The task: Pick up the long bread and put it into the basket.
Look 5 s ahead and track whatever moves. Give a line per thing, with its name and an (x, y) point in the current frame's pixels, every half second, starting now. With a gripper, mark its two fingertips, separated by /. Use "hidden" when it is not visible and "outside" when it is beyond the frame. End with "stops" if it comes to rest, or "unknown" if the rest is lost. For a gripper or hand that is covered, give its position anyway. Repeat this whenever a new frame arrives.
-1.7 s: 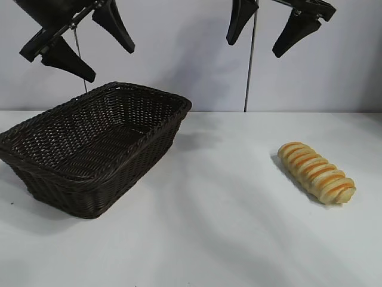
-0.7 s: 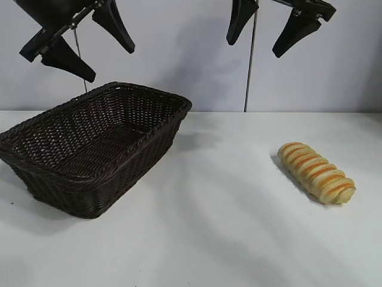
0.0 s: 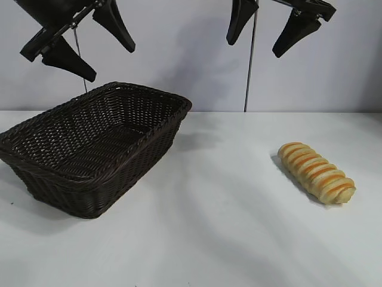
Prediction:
dark wicker basket: (94, 147) (94, 147) (94, 147) (94, 147) (94, 147) (94, 147) (94, 147) (94, 147) (98, 144) (108, 137) (118, 130)
left gripper: (93, 81)/(133, 51) (82, 83)/(125, 53) (58, 88)/(106, 56) (19, 110)/(77, 78) (0, 137)/(55, 105) (0, 153)/(41, 114) (2, 174)/(45, 130) (11, 192)/(56, 146) (23, 196)/(60, 157) (33, 176)/(57, 151) (44, 156)/(55, 144)

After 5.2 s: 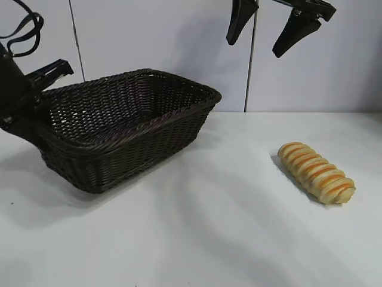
dark wicker basket: (121, 128) (136, 135) (152, 148) (152, 143) (153, 158) stops
left gripper: (48, 149)/(54, 142) (54, 150)/(63, 144) (64, 150)/(74, 146) (73, 136)/(83, 132) (76, 150)/(86, 147) (76, 150)/(91, 147) (56, 141)/(108, 131) (55, 102)/(104, 86) (62, 72)/(109, 46) (73, 77)/(118, 47) (75, 79)/(120, 48)
right gripper: (230, 44)/(276, 57) (230, 44)/(276, 57) (230, 44)/(276, 57) (230, 44)/(276, 57) (229, 44)/(276, 57) (229, 44)/(276, 57) (229, 44)/(276, 57) (229, 44)/(275, 57) (229, 44)/(275, 57) (229, 44)/(275, 57) (239, 49)/(286, 56)

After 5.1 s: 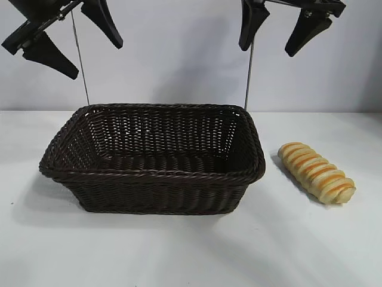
long striped bread: (316, 173) (316, 173) (316, 173) (316, 173) (316, 173) (316, 173) (316, 173) (316, 173) (319, 168) (325, 137) (329, 88)
right gripper: (243, 50)/(289, 56) (262, 76)/(309, 79) (281, 101)/(328, 102) (300, 126)/(347, 125) (303, 129)/(346, 124) (299, 151)/(341, 146) (299, 165)/(337, 159) (300, 174)/(332, 167) (307, 173)/(328, 165) (314, 142)/(335, 132) (316, 94)/(339, 83)

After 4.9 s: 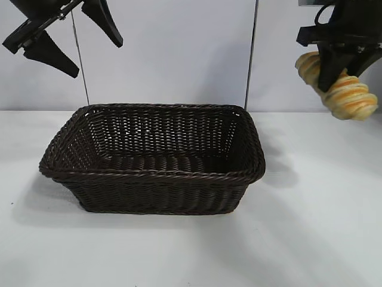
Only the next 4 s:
long striped bread: (336, 86) (289, 100) (242, 114) (195, 127) (184, 149) (186, 159) stops
right gripper: (324, 91)/(346, 81) (277, 105)/(300, 94) (231, 119)/(253, 107) (185, 132)/(207, 121) (174, 139)/(204, 130) (177, 98)/(215, 96) (216, 51)/(254, 61) (240, 38)/(278, 53) (240, 49)/(279, 64)

